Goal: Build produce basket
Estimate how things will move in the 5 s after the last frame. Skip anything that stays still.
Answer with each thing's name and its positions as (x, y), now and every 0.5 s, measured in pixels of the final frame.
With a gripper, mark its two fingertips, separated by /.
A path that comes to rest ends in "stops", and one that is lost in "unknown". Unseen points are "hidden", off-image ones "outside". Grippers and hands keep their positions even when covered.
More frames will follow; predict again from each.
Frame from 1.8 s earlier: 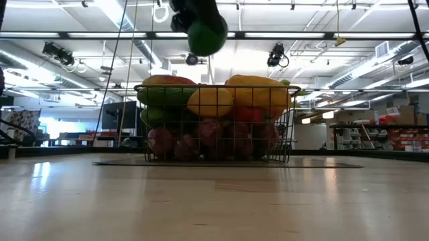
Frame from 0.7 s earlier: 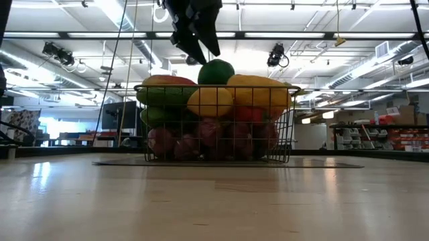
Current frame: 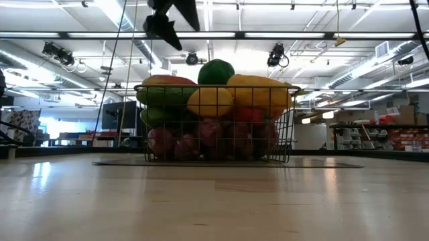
robot's left gripper: (180, 52)/(197, 34) outside outside outside outside outside outside outside outside outside outside

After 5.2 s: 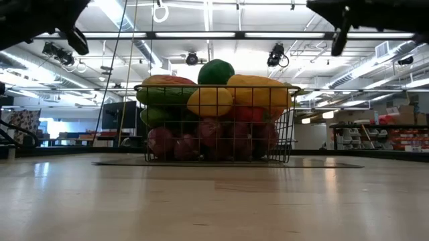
robot's left gripper: outside (103, 23)/(101, 21) (103, 53)/(102, 51) (103, 55)/(102, 54) (104, 45)/(103, 44) stops
robot's right gripper: (305, 3)/(305, 3) (323, 29)/(323, 30) (330, 53)/(330, 54) (333, 78)/(333, 78) (328, 82)/(328, 82) stops

